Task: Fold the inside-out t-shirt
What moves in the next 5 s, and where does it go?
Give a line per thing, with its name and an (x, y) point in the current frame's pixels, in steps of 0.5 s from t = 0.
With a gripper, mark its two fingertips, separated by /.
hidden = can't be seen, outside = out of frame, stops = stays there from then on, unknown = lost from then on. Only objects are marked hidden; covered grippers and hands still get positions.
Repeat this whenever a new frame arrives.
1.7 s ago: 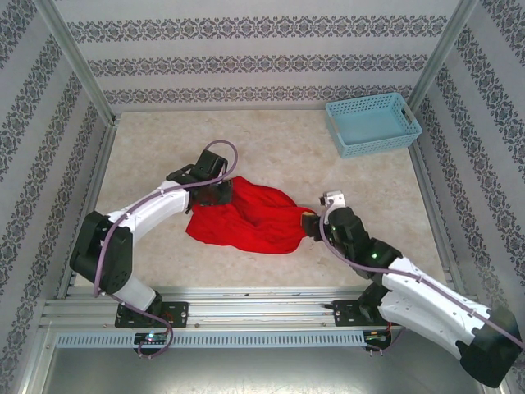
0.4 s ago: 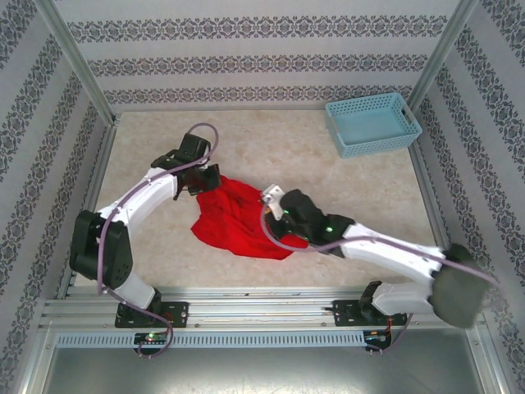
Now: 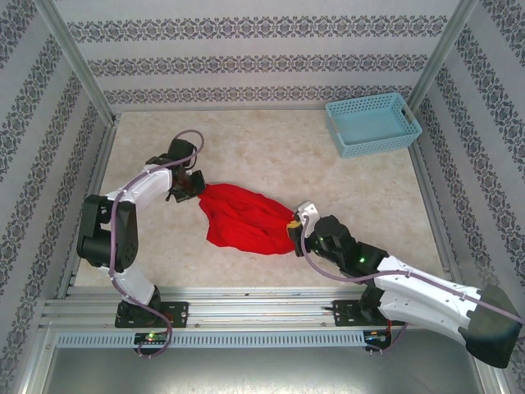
red t-shirt: (249, 219) (257, 223) (258, 223) (256, 223) (255, 222) (256, 222) (257, 222) (256, 223) stops
robot's left gripper: (198, 192)/(198, 192) (223, 203)/(223, 203) (221, 202)/(221, 202) (200, 193)/(200, 192) (204, 200)/(222, 199) (229, 212)/(250, 220) (240, 213)/(240, 213) (235, 202)/(235, 202) (237, 193)/(238, 193) (233, 207)/(233, 207) (222, 231)/(222, 231)
robot's right gripper: (288, 225)/(289, 225) (273, 211)/(293, 201) (260, 219)/(270, 212) (275, 208)/(276, 207) (283, 225)/(283, 224) (282, 221)/(282, 220) (282, 220)/(283, 219) (293, 219)/(294, 219) (289, 207)/(290, 207) (275, 225)/(288, 219) (256, 212)/(270, 208)

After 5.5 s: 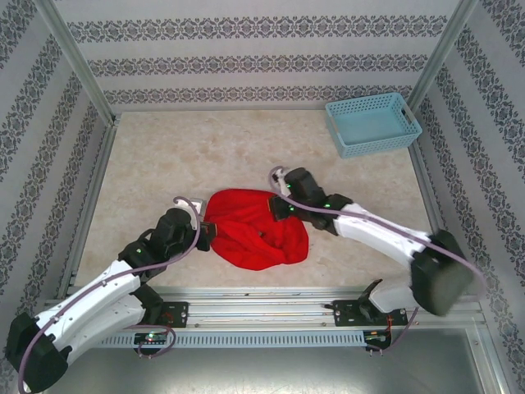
red t-shirt: (256, 228) (249, 220) stops
robot's left gripper: (215, 226)/(215, 226) (202, 196)/(202, 196) (203, 189)/(215, 190) (236, 216)/(256, 221) (258, 214)/(270, 217) (243, 213)/(244, 213) (238, 222)/(239, 222) (240, 218)/(240, 218) (234, 220)/(235, 220) (232, 218)/(232, 218) (229, 217)/(229, 217)
robot's right gripper: (270, 203)/(271, 203) (293, 188)/(293, 188) (295, 187)/(295, 187) (268, 180)/(269, 180) (260, 181)/(261, 181) (277, 183)/(285, 184) (275, 217)/(281, 217) (281, 230)/(287, 229) (268, 194)/(274, 194) (264, 213)/(276, 211) (286, 211)/(286, 211)

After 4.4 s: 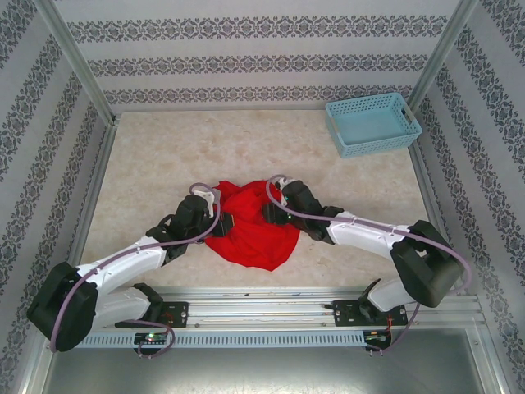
robot's left gripper: (231, 219)/(232, 219) (232, 218)/(232, 218) (218, 214)/(218, 214) (221, 215)/(221, 215) (220, 214)/(220, 213) (211, 207)/(212, 207) (245, 184)/(246, 184) (235, 201)/(254, 203) (201, 211)/(218, 205) (214, 213)/(219, 211) (212, 210)/(212, 210)
robot's right gripper: (265, 209)/(276, 207) (282, 213)/(283, 213) (321, 214)/(322, 214) (308, 200)/(330, 204) (307, 212)/(308, 212) (342, 196)/(342, 196) (353, 191)/(353, 191) (344, 199)/(359, 206) (257, 210)/(275, 209) (224, 207)/(243, 207) (241, 206)/(241, 206)

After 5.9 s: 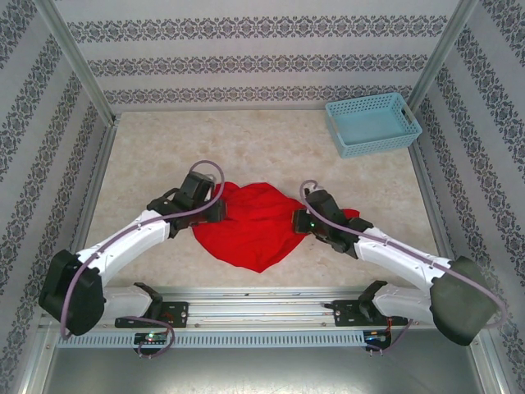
robot's left gripper: (212, 209)/(222, 209) (244, 226)/(252, 229) (237, 208)/(243, 208) (240, 207)/(251, 206) (246, 208)/(247, 208) (249, 195)/(249, 195) (250, 197)/(250, 197) (256, 194)/(256, 194) (257, 193)/(257, 193) (244, 183)/(245, 183) (230, 205)/(246, 207)
robot's right gripper: (295, 216)/(296, 216) (274, 201)/(275, 200) (281, 213)/(282, 213) (286, 217)/(287, 217) (288, 216)/(289, 216) (298, 215)/(299, 215) (296, 201)/(315, 201) (257, 220)/(274, 214) (251, 213)/(259, 211) (257, 207)/(257, 207) (263, 210)/(264, 210)

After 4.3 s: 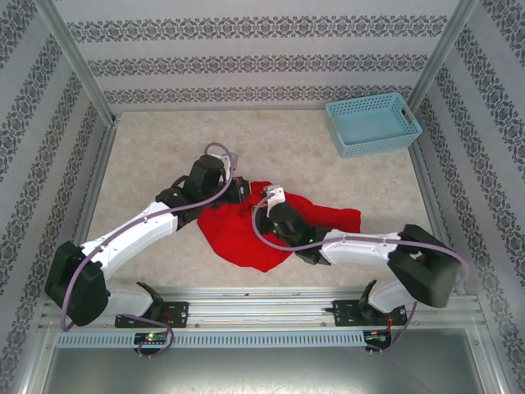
robot's left gripper: (249, 187)/(249, 187) (230, 196)/(243, 196) (242, 219)/(254, 221) (249, 210)/(249, 210) (250, 210)/(250, 210) (252, 213)/(252, 213) (245, 213)/(251, 216) (259, 221)/(265, 225) (269, 223)/(275, 227) (267, 223)/(270, 224) (267, 205)/(276, 208)
robot's right gripper: (254, 208)/(255, 207) (261, 211)/(261, 211) (260, 213)/(260, 213) (273, 218)/(273, 218) (267, 216)/(278, 213) (270, 215)/(271, 215) (286, 208)/(286, 208) (278, 213)/(278, 213) (281, 210)/(281, 210) (282, 212)/(283, 211) (285, 215)/(285, 215)

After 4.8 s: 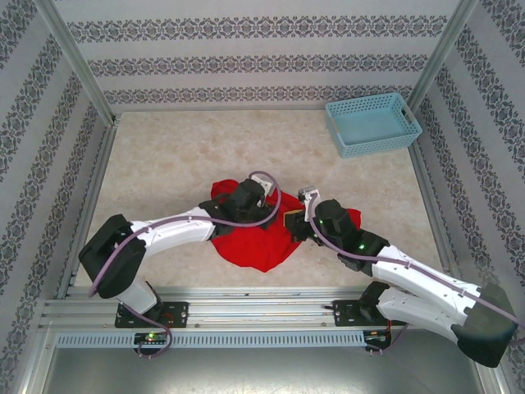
robot's left gripper: (268, 209)/(274, 211) (260, 206)/(272, 210) (264, 205)/(268, 206) (254, 213)/(254, 213) (256, 217)/(256, 217) (243, 213)/(243, 213) (235, 224)/(248, 228) (247, 214)/(264, 224) (271, 222)/(271, 222) (285, 229)/(285, 229) (290, 230)/(290, 230)
robot's right gripper: (284, 215)/(285, 215) (284, 215)/(285, 215) (282, 219)/(282, 219) (291, 219)/(292, 219) (298, 214)/(298, 214) (295, 203)/(296, 203) (282, 209)/(282, 209) (273, 215)/(274, 215) (291, 217)/(293, 216) (299, 243)/(310, 242) (296, 231)/(310, 233)

